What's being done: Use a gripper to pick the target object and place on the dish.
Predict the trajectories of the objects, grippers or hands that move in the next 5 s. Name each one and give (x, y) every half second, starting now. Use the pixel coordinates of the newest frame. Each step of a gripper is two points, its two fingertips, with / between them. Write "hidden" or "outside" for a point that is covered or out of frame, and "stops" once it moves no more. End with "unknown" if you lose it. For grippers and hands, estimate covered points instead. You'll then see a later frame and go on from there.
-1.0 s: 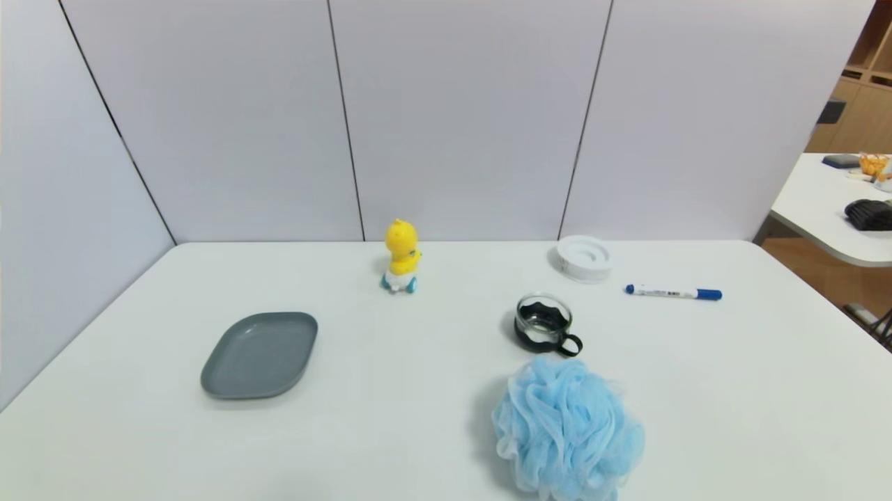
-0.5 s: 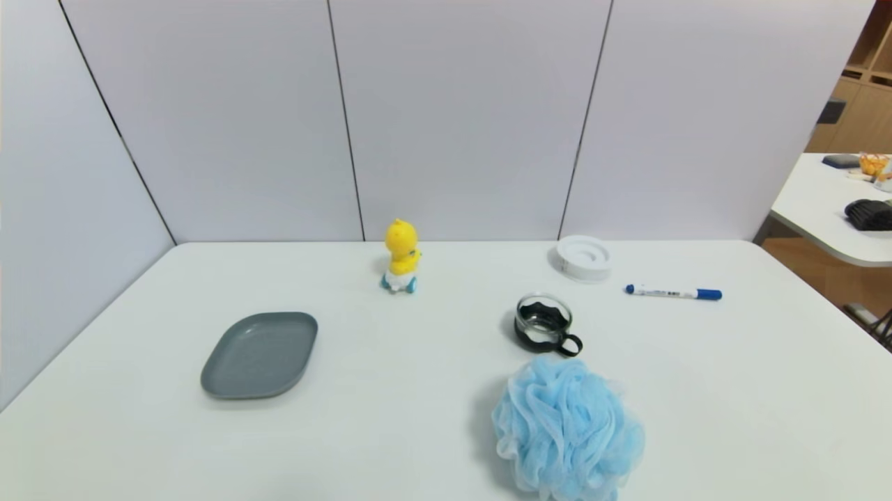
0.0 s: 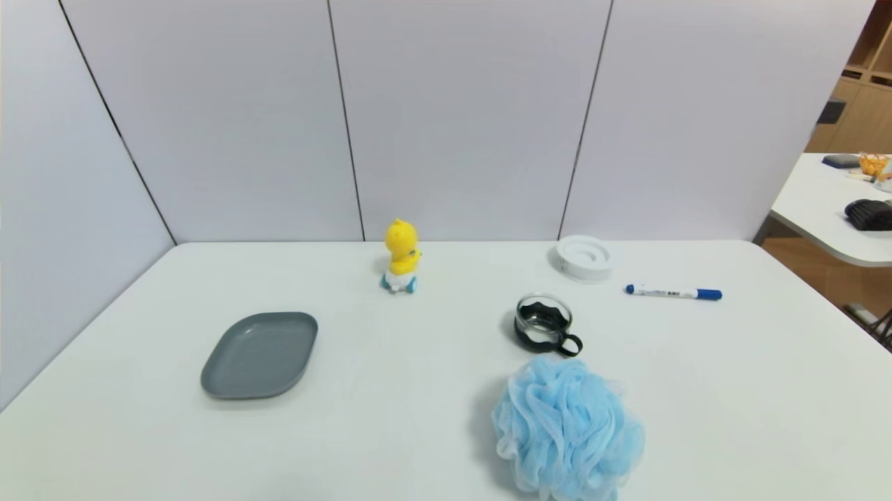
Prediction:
robot's left gripper: outside outside (73, 347)/(156, 421) (292, 326)/(335, 413) (426, 333)/(471, 423) (502, 332)/(553, 425) (533, 342)/(592, 434) (549, 365)/(610, 448) (548, 387)/(605, 468) (547, 392)/(603, 472) (562, 412)/(589, 450)

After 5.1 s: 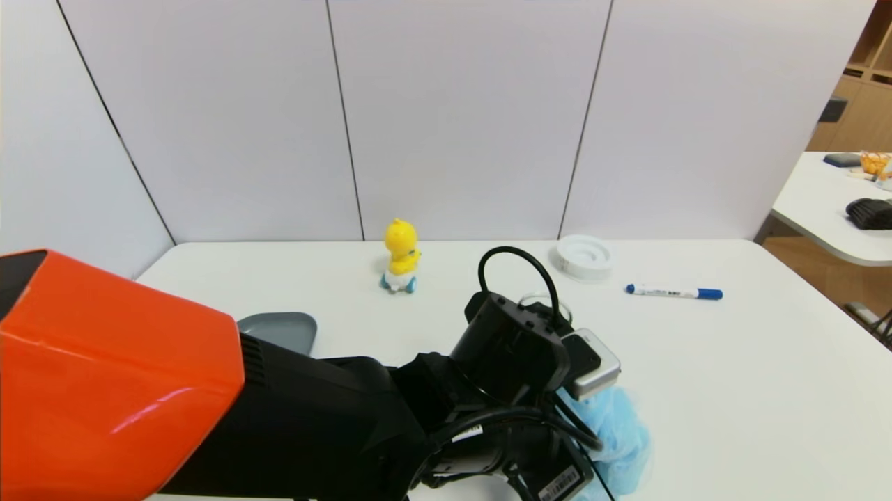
light blue bath pouf: (581, 441) (547, 409) (429, 351) (304, 306) (269, 315) (256, 324) (249, 330) stops
robot's left gripper: (563, 412)/(589, 449) (544, 391)/(567, 423) (410, 322)/(430, 343) (271, 290)/(292, 300) (245, 305)/(265, 311) (234, 310)/(271, 321) (204, 290)/(262, 307) (77, 279)/(167, 306) outside/(64, 445) outside/(91, 500) outside

